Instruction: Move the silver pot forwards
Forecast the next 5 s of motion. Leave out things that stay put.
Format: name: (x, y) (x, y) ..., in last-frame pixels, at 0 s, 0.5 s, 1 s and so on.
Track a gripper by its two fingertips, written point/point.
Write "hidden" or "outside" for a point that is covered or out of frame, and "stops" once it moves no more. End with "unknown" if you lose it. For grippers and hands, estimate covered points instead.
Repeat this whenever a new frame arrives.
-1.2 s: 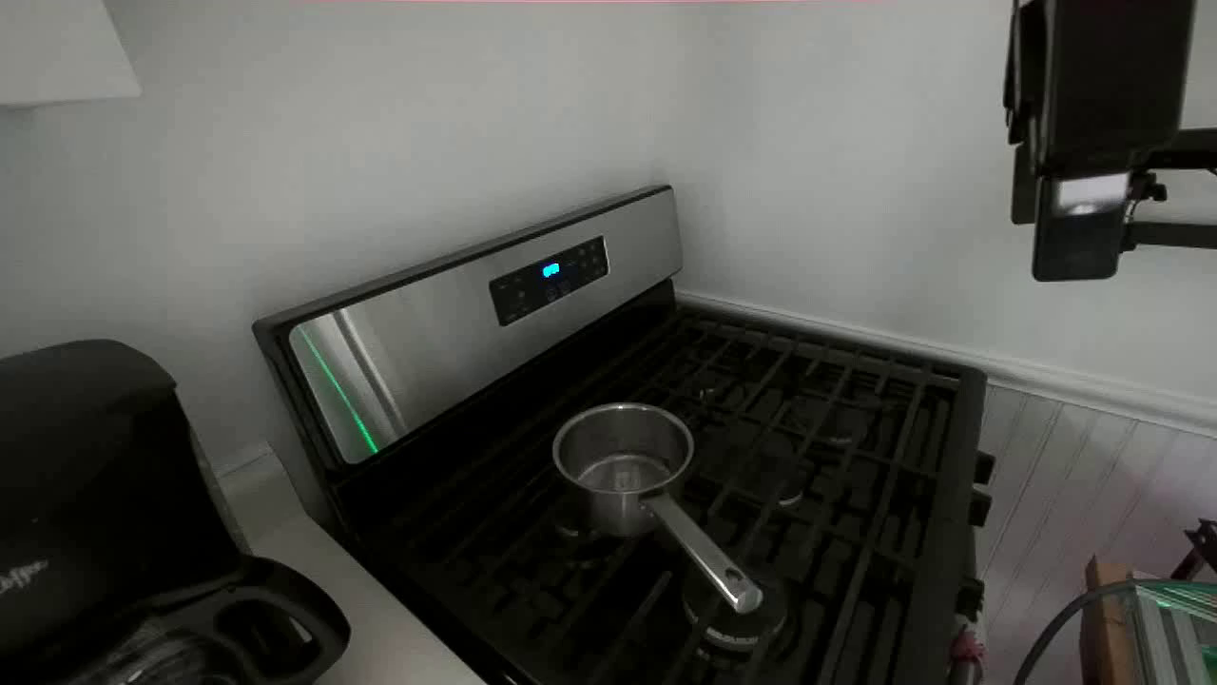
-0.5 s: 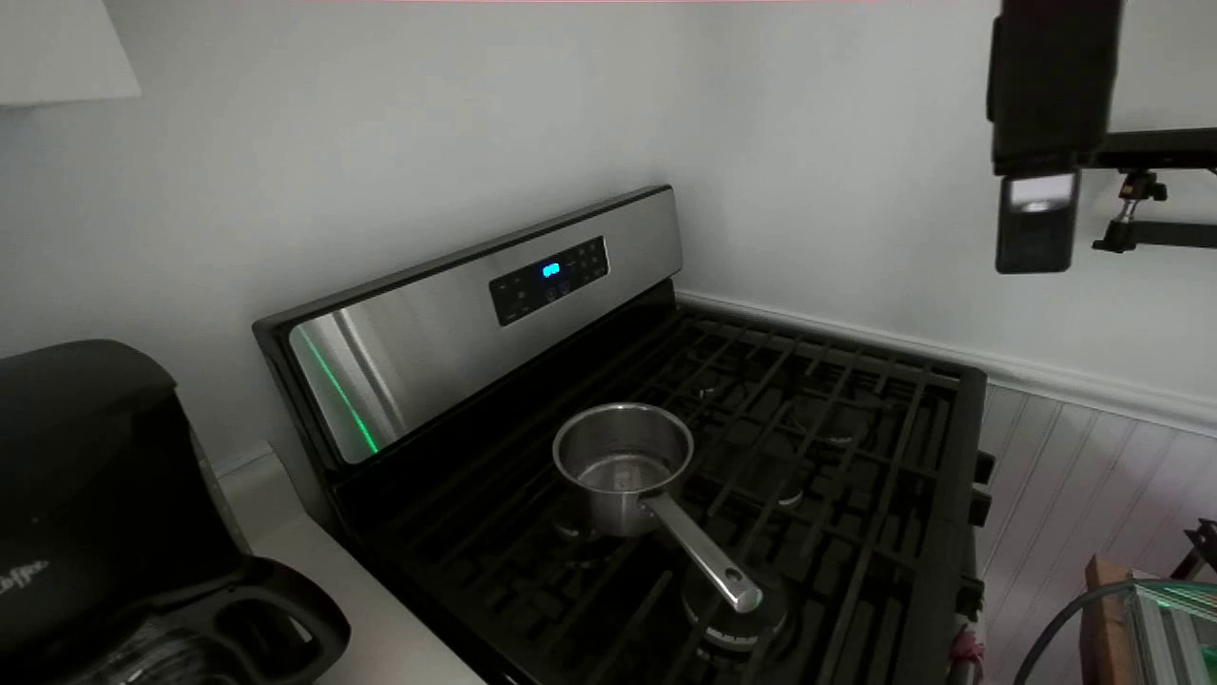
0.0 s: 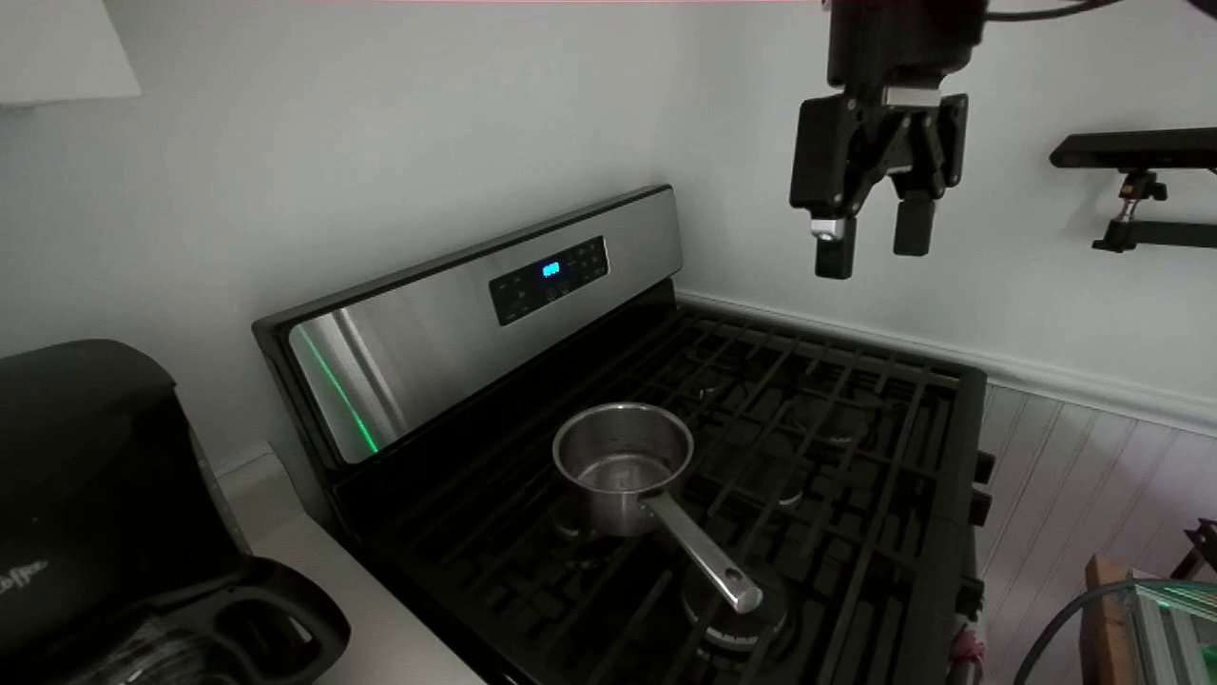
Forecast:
silver pot: (637, 485) (637, 485) (637, 485) (637, 485) (637, 485) (637, 485) (633, 486) (628, 487) (627, 487) (640, 492) (672, 505)
gripper: (909, 254)/(837, 276) (844, 306)/(770, 322) (833, 308)/(757, 322) (787, 375)/(710, 386) (754, 424)/(679, 429) (726, 453)/(650, 453) (699, 464)/(639, 460) (681, 469)/(662, 468) (676, 469)/(671, 469) (686, 472)/(681, 472) (725, 480)/(720, 480)

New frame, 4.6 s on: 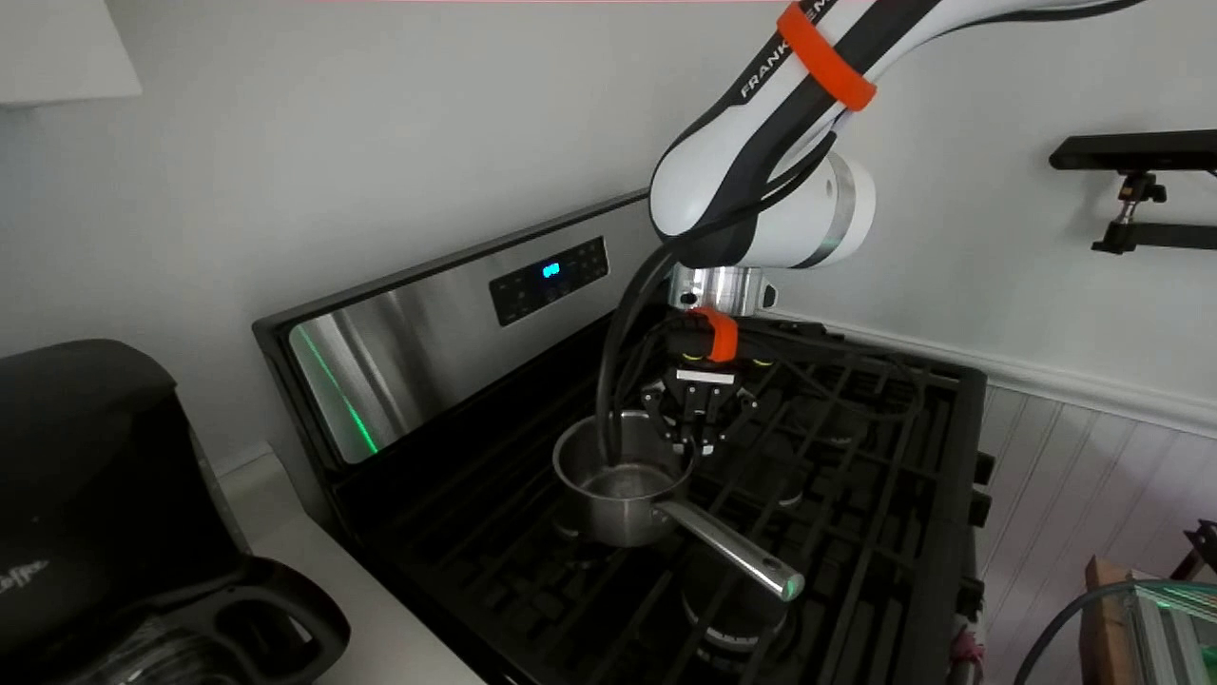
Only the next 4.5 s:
silver pot: (643, 493) (679, 508) (715, 524) (750, 539) (760, 544) (769, 548) stops
gripper: (692, 473)/(687, 472) (732, 483)/(727, 483) (768, 495)/(762, 496) (788, 510)/(782, 510) (799, 515)/(793, 515) (806, 515)/(800, 516) (825, 520)/(802, 522) (855, 514)/(790, 519) (847, 459)/(767, 461) (837, 387)/(754, 393)

